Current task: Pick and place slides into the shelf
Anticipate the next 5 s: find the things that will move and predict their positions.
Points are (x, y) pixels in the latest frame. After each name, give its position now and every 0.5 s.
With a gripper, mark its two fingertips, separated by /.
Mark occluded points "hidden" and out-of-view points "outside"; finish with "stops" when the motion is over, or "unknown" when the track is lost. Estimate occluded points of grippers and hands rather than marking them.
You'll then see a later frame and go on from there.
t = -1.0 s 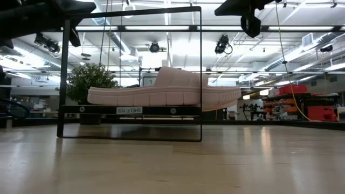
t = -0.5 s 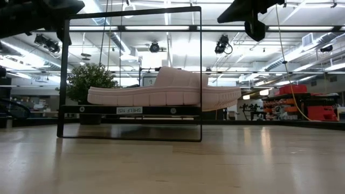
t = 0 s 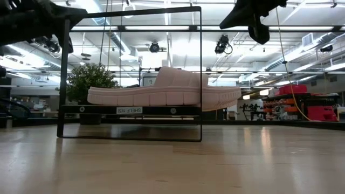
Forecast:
robot's left gripper: (88, 13)/(88, 13) (90, 31)/(90, 31) (87, 45)/(87, 45) stops
robot's right gripper: (220, 27)/(220, 27) (221, 29)/(221, 29) (221, 29)/(221, 29) (226, 33)/(226, 33) (250, 33)/(250, 33) (268, 33)/(268, 33) (274, 25)/(274, 25) (278, 43)/(278, 43) (281, 48)/(281, 48) (279, 50)/(278, 50) (279, 50)/(278, 51)

